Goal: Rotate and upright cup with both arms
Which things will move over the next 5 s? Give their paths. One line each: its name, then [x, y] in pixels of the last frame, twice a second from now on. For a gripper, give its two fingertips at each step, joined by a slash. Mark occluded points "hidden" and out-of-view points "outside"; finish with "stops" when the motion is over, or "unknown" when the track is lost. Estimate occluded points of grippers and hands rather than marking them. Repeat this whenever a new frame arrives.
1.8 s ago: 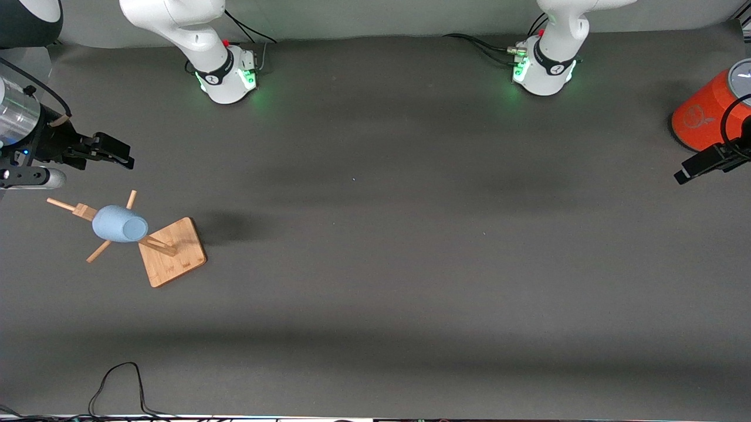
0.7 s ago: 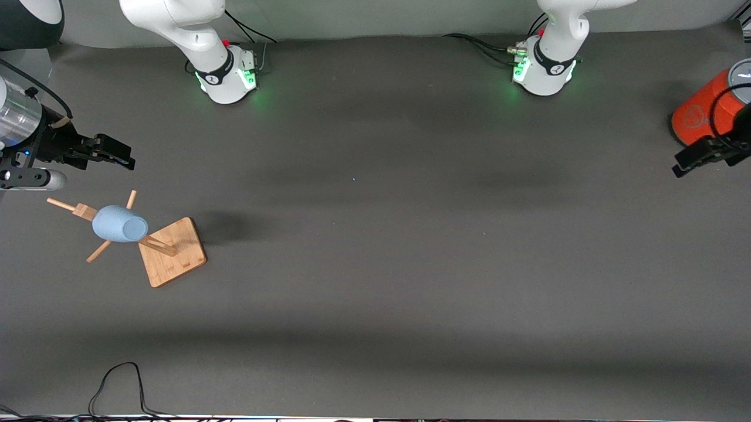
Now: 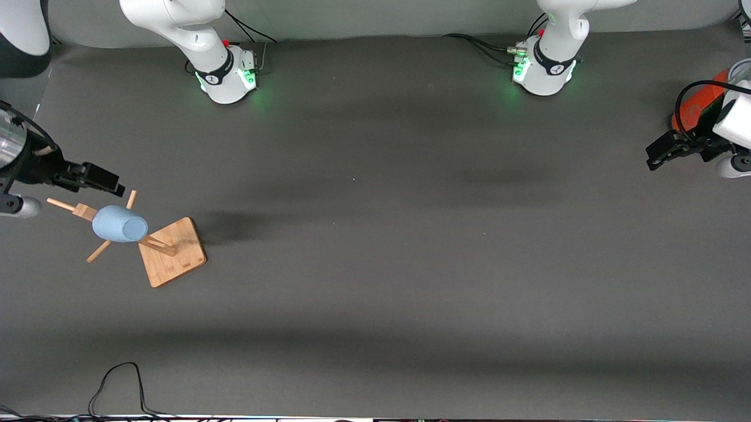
robot's right gripper: [81, 187]/[121, 192] [88, 219]/[129, 223] [118, 228]/[166, 214] [86, 248]/[129, 218] [92, 237]/[129, 204] [93, 219]/[120, 182] [111, 233]/[134, 196] [112, 238]/[132, 201] [117, 247]/[137, 210] [126, 246]/[143, 216] [130, 245]/[145, 217]

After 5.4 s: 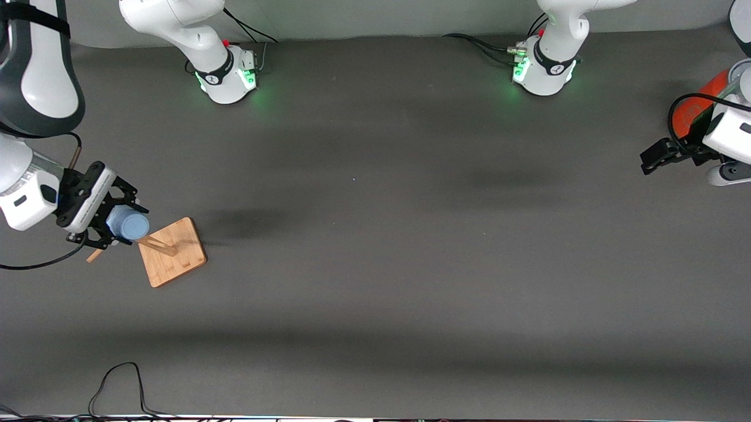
light blue cup: [127, 222] [124, 216] [148, 208] [224, 214] [313, 230] [358, 226] [389, 216] [420, 206] stops
robot's left gripper: [646, 170]/[694, 162] [646, 170]/[694, 162] [646, 170]/[694, 162] [647, 172]/[694, 164] [645, 174]/[693, 166] [645, 178]/[691, 170] [641, 187]/[685, 178] [589, 211]/[623, 200] [540, 232]/[564, 211] [469, 227]/[484, 200] [432, 210]/[445, 189]
robot's right gripper: [130, 242]/[145, 214] [120, 235]/[136, 206] [146, 231]/[166, 200] [226, 231]/[248, 203] [301, 256]/[327, 241] [366, 242]/[390, 243] [394, 221]/[415, 227] [405, 217]/[425, 225] [396, 224]/[422, 235] [329, 232]/[362, 239] [203, 230]/[242, 231]

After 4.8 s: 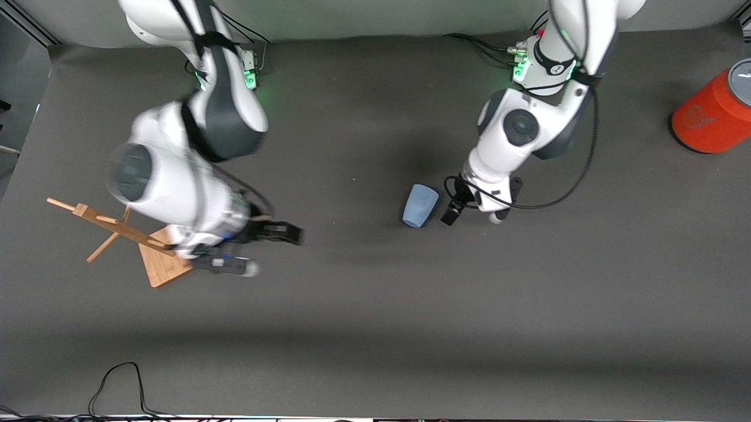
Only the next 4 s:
light blue cup: [420, 206] [420, 206] [421, 207] [420, 207] [426, 196] hidden hidden [422, 191] [422, 191]
robot's left gripper: [444, 220]/[458, 195] [422, 206]/[436, 186] [421, 209]/[430, 195] [419, 210]/[424, 204] [422, 199]/[423, 198] [414, 199]/[417, 196] [414, 210]/[434, 189] [471, 225]/[507, 210] [597, 201]/[644, 198]
robot's right gripper: [260, 237]/[296, 241] [153, 219]/[194, 220] [107, 187]/[148, 187] [104, 167]/[146, 166] [109, 168]/[151, 164] [106, 164]/[148, 160] [101, 165]/[143, 160] [94, 165]/[136, 161] [81, 164]/[125, 161]

